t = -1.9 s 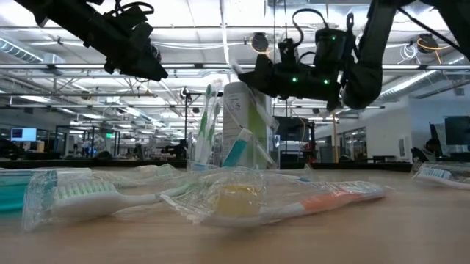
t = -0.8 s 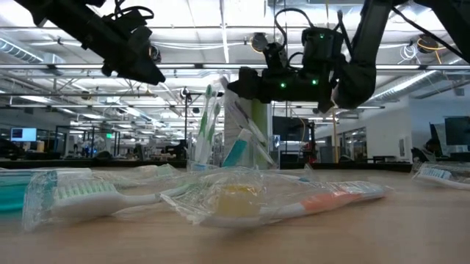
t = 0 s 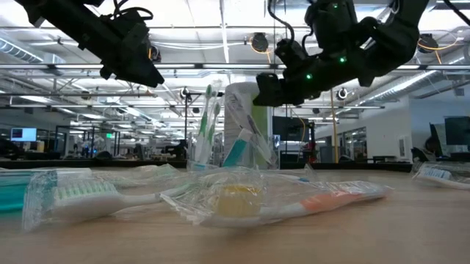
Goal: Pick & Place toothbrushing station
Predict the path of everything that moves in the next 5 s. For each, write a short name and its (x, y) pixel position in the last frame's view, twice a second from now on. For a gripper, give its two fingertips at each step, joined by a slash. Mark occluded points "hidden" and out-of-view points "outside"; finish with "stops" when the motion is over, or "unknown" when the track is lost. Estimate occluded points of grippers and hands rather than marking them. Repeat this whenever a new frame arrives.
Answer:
robot's left gripper: (158, 85)/(164, 81) (160, 82)/(166, 79) (160, 81)/(166, 78) (160, 81)/(167, 77) (160, 81)/(167, 78) (160, 83)/(166, 79) (158, 90)/(162, 85) (130, 130)/(133, 124) (80, 146)/(83, 136) outside outside
robot's right gripper: (257, 102)/(266, 100) (238, 60)/(244, 60) (245, 95)/(250, 95) (242, 108)/(248, 108) (245, 111)/(246, 111) (258, 113)/(258, 113) (264, 112)/(269, 112) (261, 104)/(271, 105) (263, 96)/(272, 97) stops

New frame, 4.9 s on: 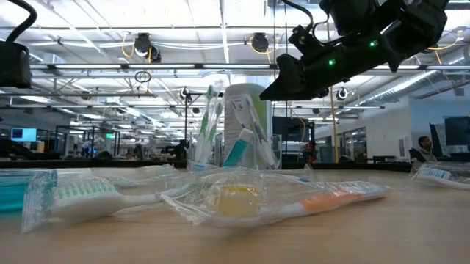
wrapped orange toothbrush: (103, 177) (97, 175) (109, 134) (167, 90) (206, 61) (210, 57) (212, 62) (215, 69) (221, 77) hidden hidden
robot's left gripper: outside outside (44, 137)/(42, 136) (143, 73)/(144, 67) (176, 70)/(178, 63) (177, 60)/(178, 52) (182, 66)/(183, 59) (187, 73)/(188, 66) (203, 56)/(203, 39) (208, 39)/(209, 32) (215, 26)/(212, 19)
robot's right gripper: (264, 96)/(272, 97) (262, 96)/(270, 97) (248, 63)/(248, 69) (249, 47)/(245, 42) (235, 48)/(230, 40) (235, 64)/(232, 55) (238, 71)/(237, 69) (241, 80)/(240, 78) (246, 88)/(245, 87) (260, 27)/(259, 26) outside

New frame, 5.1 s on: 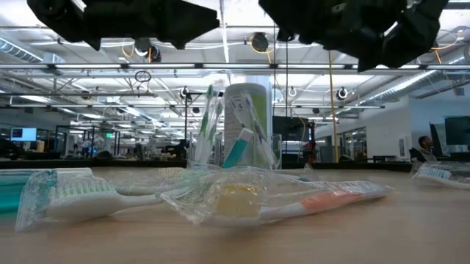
wrapped orange toothbrush: hidden hidden hidden hidden (256, 6) (223, 40) (198, 89) (200, 114) (197, 122) (196, 127) (196, 131)
robot's left gripper: (220, 23)/(217, 16) (238, 9)/outside outside outside outside (229, 36)/(229, 35) (204, 85)/(206, 84) (207, 112)/(208, 111) (202, 117)/(204, 116) (197, 119)/(205, 116) (182, 102)/(188, 97)
robot's right gripper: (260, 1)/(260, 1) (252, 8)/(252, 9) (252, 11)/(251, 12) (252, 12)/(251, 13) (252, 36)/(249, 38) (264, 116)/(261, 116) stops

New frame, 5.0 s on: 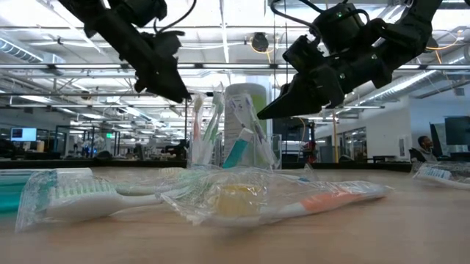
wrapped blue toothbrush: (269, 178) (269, 178) (269, 178) (270, 178) (274, 178) (281, 162) (278, 138) (266, 116) (255, 94) (250, 113) (261, 115)
robot's left gripper: (182, 102)/(188, 97) (176, 96)/(179, 87) (175, 95)/(178, 88) (177, 93)/(180, 87) (177, 93)/(180, 88) (177, 93)/(180, 88) (178, 92)/(181, 87) (178, 92)/(182, 86) (181, 90)/(184, 83) stops
robot's right gripper: (262, 115)/(260, 115) (263, 112)/(261, 118) (243, 103)/(243, 108) (234, 173)/(239, 172) (247, 187)/(250, 184) (266, 176)/(266, 176) (255, 81)/(255, 81) (260, 51)/(261, 51) (251, 83)/(251, 84) (245, 103)/(247, 104) (263, 106)/(265, 107)

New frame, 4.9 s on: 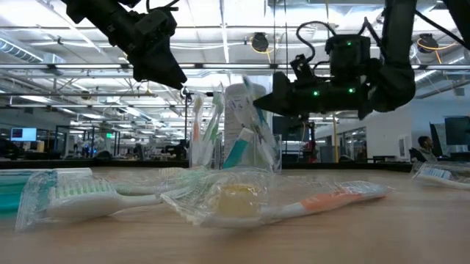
wrapped blue toothbrush: (259, 115) (270, 114) (272, 120) (269, 119) (262, 120) stops
small teal mouthwash bottle: (29, 190) (29, 190) (29, 190) (29, 190) (29, 190) (29, 190) (29, 190) (37, 185) (54, 180) (71, 159) (119, 110)
robot's left gripper: (182, 88)/(186, 82) (183, 88)/(187, 81) (181, 82)/(184, 73) (159, 62)/(157, 41) (121, 114)/(115, 89) (83, 171)/(65, 149) (99, 177)/(81, 163) (91, 204)/(61, 204) (111, 206)/(89, 212) (123, 189)/(110, 190) (166, 92)/(161, 86)
robot's right gripper: (257, 104)/(258, 105) (271, 113)/(273, 113) (274, 126)/(276, 127) (271, 120)/(278, 123) (273, 94)/(280, 99) (273, 94)/(279, 99) (273, 96)/(279, 101) (274, 101)/(280, 105) stops

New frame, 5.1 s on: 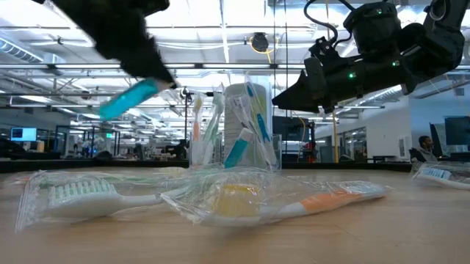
small teal mouthwash bottle: (133, 98) (221, 66) (232, 114) (233, 118) (232, 125) (233, 130) (235, 149) stops
robot's left gripper: (180, 85)/(178, 81) (235, 49)/(240, 47) (237, 100)/(243, 100) (238, 100)/(245, 100) (237, 111)/(244, 110) (237, 111)/(247, 110) (239, 104)/(251, 103) (231, 92)/(239, 90) (244, 108)/(252, 110) (240, 119)/(247, 123) (246, 123)/(251, 128)
robot's right gripper: (275, 101)/(280, 105) (277, 110)/(283, 113) (279, 116)/(285, 118) (279, 116)/(285, 118) (279, 116)/(285, 118) (279, 116)/(285, 118) (279, 117)/(285, 119) stops

